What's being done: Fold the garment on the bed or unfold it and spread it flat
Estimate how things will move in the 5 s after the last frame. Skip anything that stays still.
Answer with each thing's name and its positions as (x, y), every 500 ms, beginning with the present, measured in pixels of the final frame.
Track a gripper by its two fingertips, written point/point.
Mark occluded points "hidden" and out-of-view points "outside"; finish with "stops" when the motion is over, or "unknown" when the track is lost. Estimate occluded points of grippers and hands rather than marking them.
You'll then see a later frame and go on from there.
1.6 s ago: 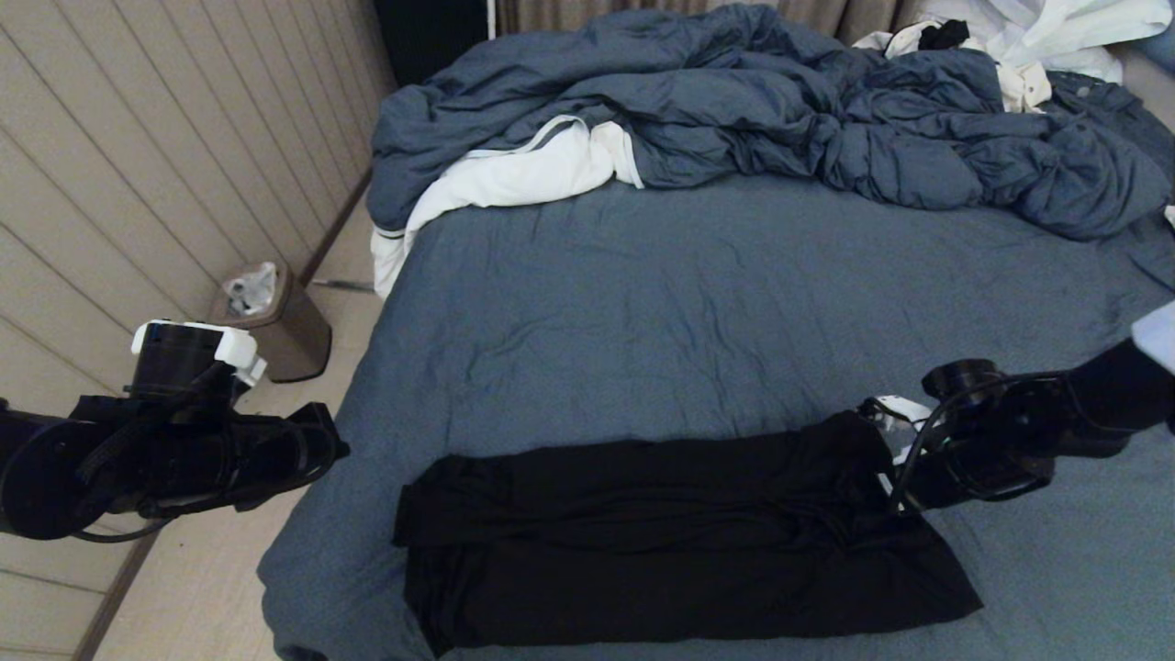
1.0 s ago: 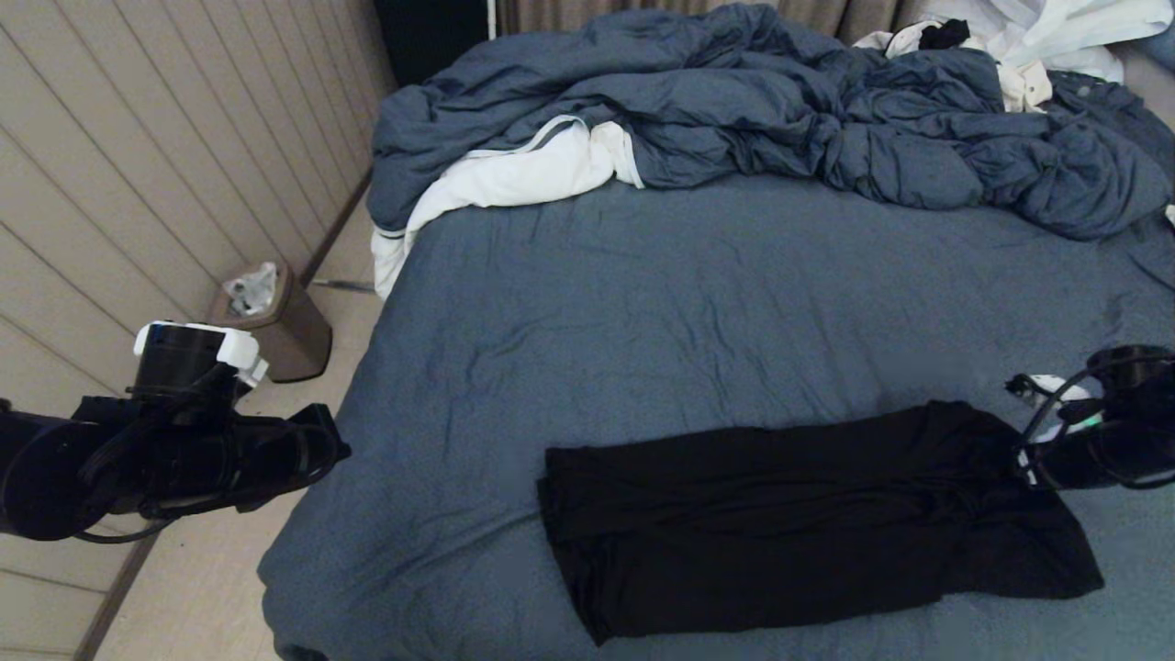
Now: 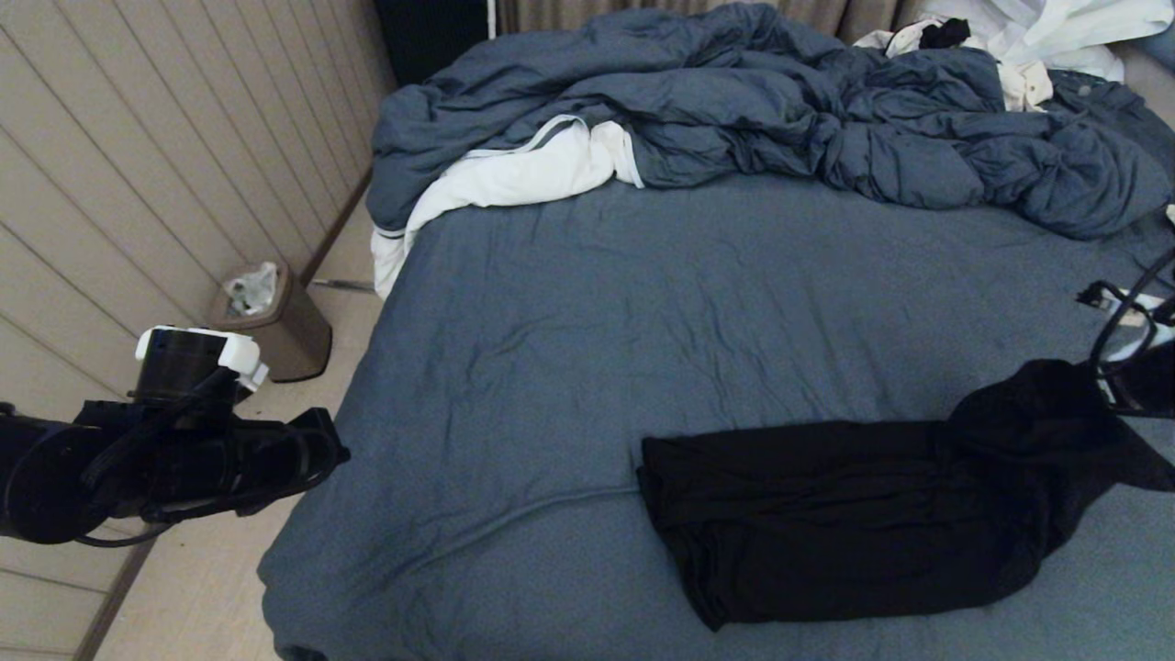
black printed T-shirt: (889, 507) (849, 511) (810, 514) (773, 518) stops
robot's right gripper: (1049, 425)/(1054, 426) (869, 400)/(873, 398) (796, 454)/(800, 450) (756, 469)/(775, 446) (733, 487)/(768, 440) (801, 440)/(826, 425) (805, 469)/(807, 468) (737, 500)/(739, 498) (700, 548)/(701, 546) (721, 504)/(722, 502) (775, 499)/(777, 498)

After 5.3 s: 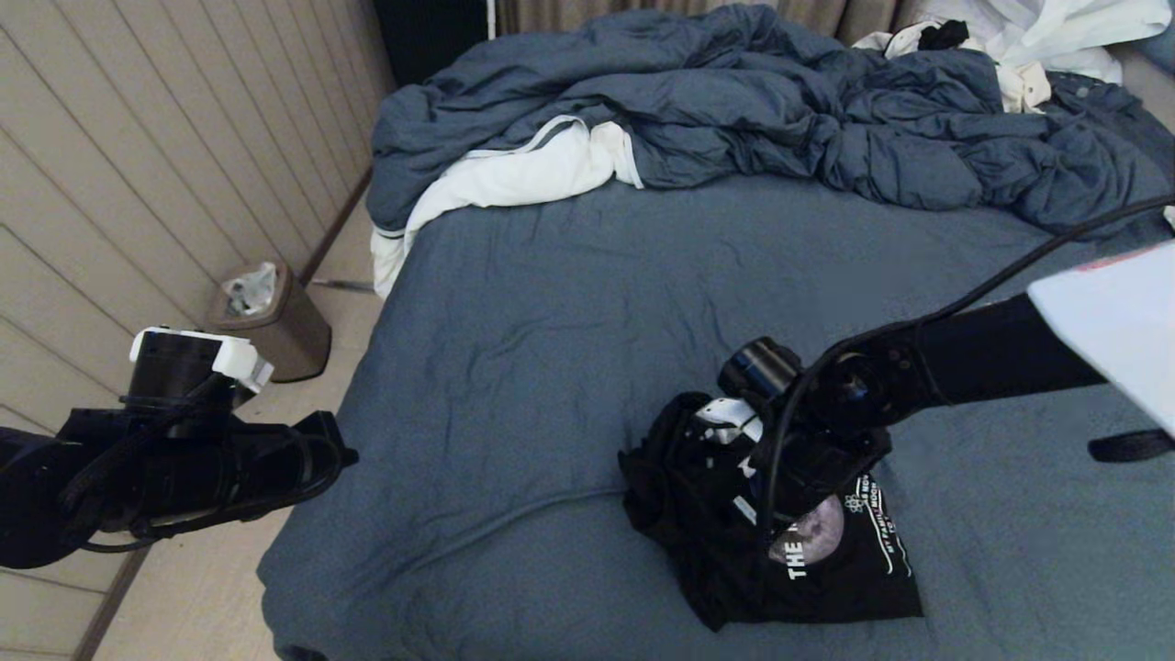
robot's right gripper: (761, 526)/(763, 524) (715, 604)/(717, 601) (696, 610)/(697, 607) (757, 513)/(759, 511) (790, 480)/(792, 479) (760, 509)/(762, 507) (709, 576)/(711, 574) (665, 621)/(666, 617) (729, 509)/(731, 507) (756, 445)/(758, 444) (711, 434)/(713, 433)

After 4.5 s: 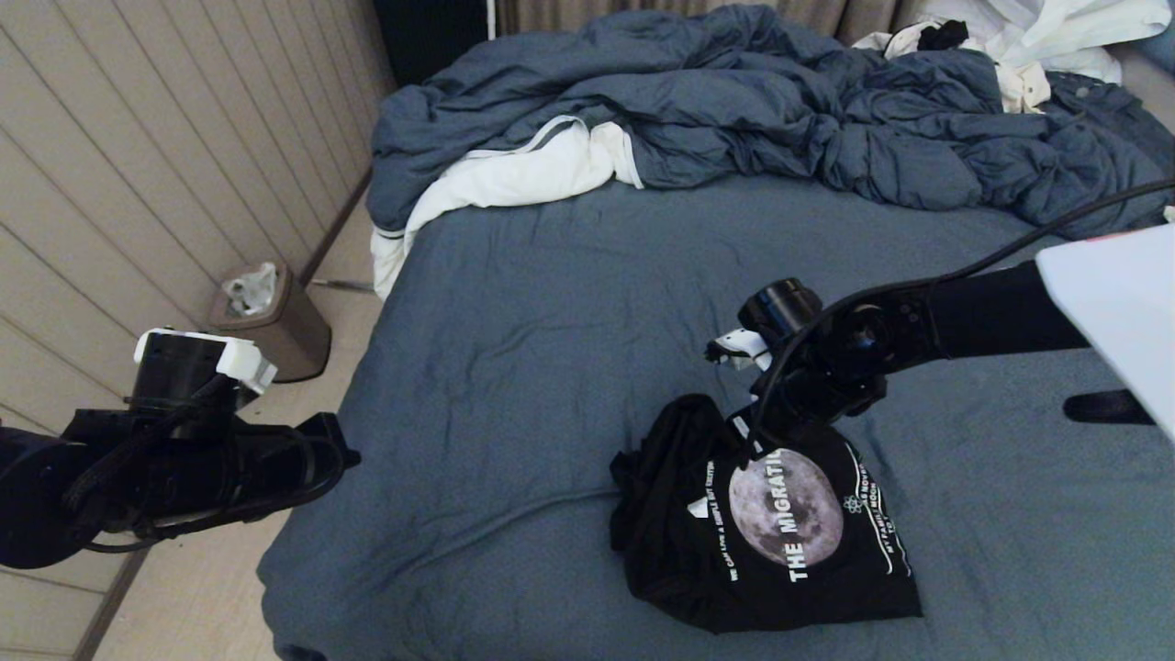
robot's left gripper: (356, 462)/(358, 461) (356, 462)/(357, 461) (356, 462)/(358, 461) (355, 461)/(357, 460) (356, 462)/(357, 461) (356, 462)/(357, 461) (355, 461)/(357, 460) (355, 460)/(356, 460) (311, 425)/(312, 424) (92, 475)/(95, 475) outside
robot's right gripper: (755, 446)/(757, 445) (716, 435)/(718, 434) (639, 425)/(641, 424) (614, 408)/(616, 406) (680, 431)/(681, 429) (674, 474)/(676, 472) (608, 511)/(610, 509) (590, 487)/(592, 485) (723, 380)/(726, 379) (1030, 464)/(1034, 463) outside

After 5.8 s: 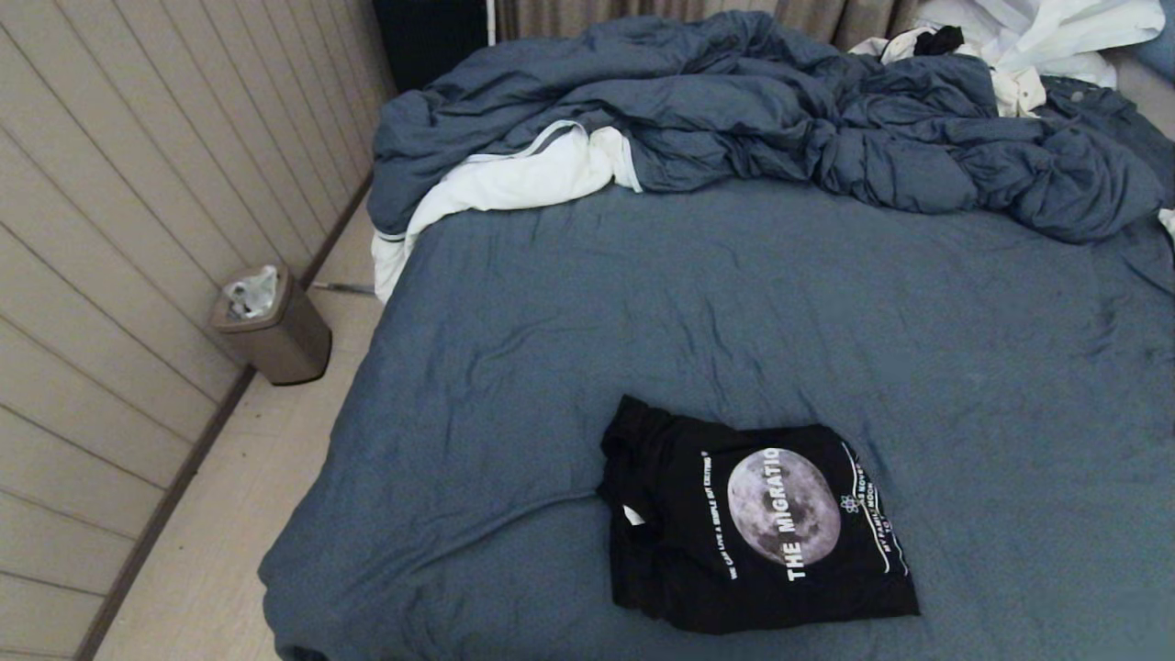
robot's right gripper: outside outside outside outside outside outside outside outside outside (935, 347)/(937, 346) (735, 401)/(737, 400)

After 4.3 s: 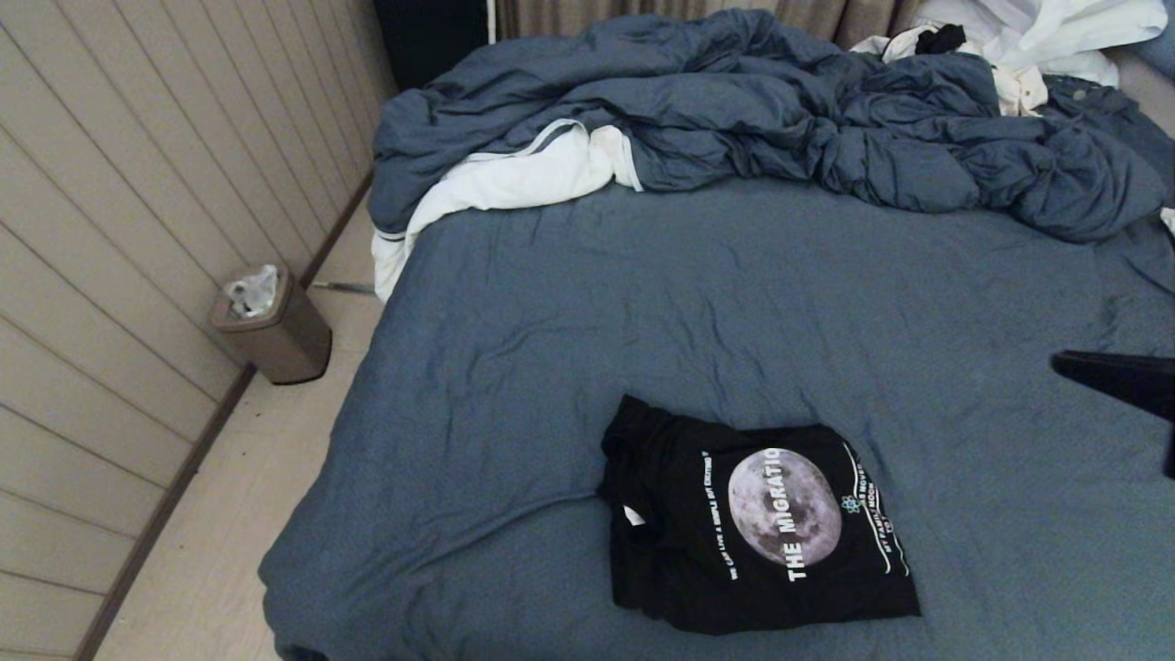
black printed T-shirt: (753, 520) (753, 520) (753, 520) (753, 520) (753, 520) (753, 520) (754, 519) (756, 518) (756, 515) (733, 510) (716, 504)
robot's right gripper: (1052, 366)/(1056, 365) (780, 370)/(782, 369) (680, 468)/(683, 466) (643, 511)/(671, 489) (616, 521)/(668, 480) (615, 525)/(674, 475) (625, 526)/(671, 486) (651, 507)/(655, 505) (660, 476)/(664, 474) (611, 450)/(614, 447) (584, 438)/(588, 435)

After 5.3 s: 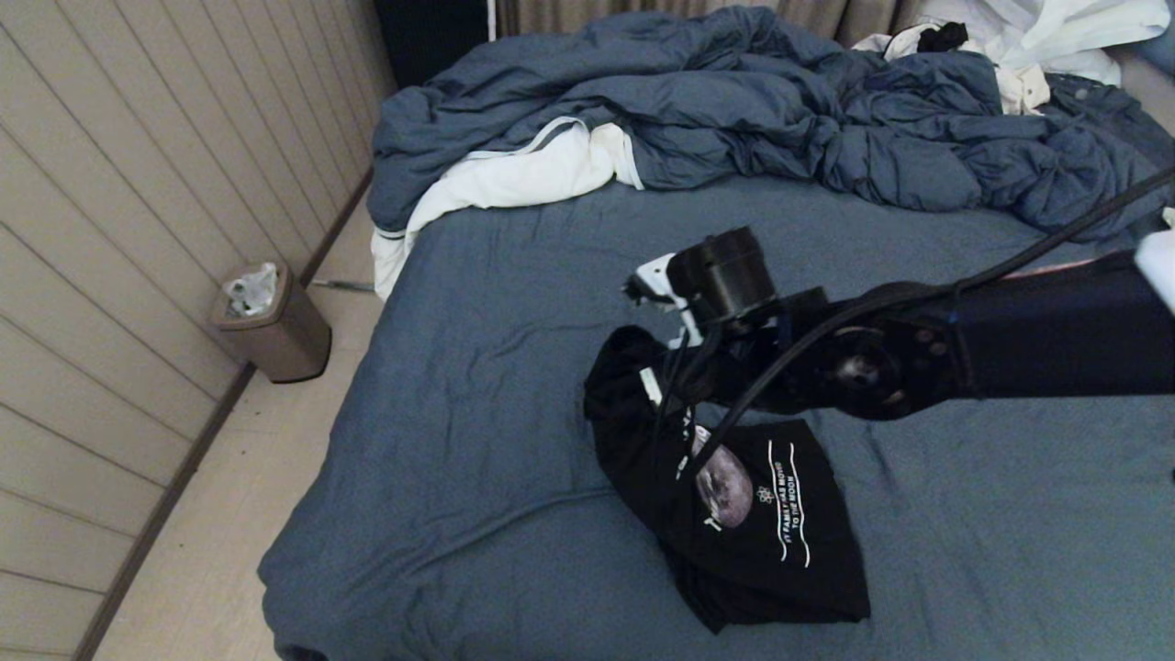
black printed T-shirt: (731, 488) (767, 468) (807, 463) (817, 465) (820, 467) (822, 470) stops
robot's left gripper: outside outside outside (329, 512)/(331, 512) (560, 547)/(601, 553) (607, 546)/(683, 552) (648, 543)/(736, 553) (652, 529)/(739, 540) (631, 495)/(712, 497) (630, 506)/(712, 511) (640, 507)/(710, 511)
robot's right gripper: (663, 372)/(667, 369) (838, 320)/(842, 319) (948, 324)/(953, 323) (966, 331)/(971, 331) (977, 339)/(982, 339) (981, 353)/(987, 353) (980, 364)/(985, 364) (976, 381)/(981, 381) (980, 374)/(985, 374) stops

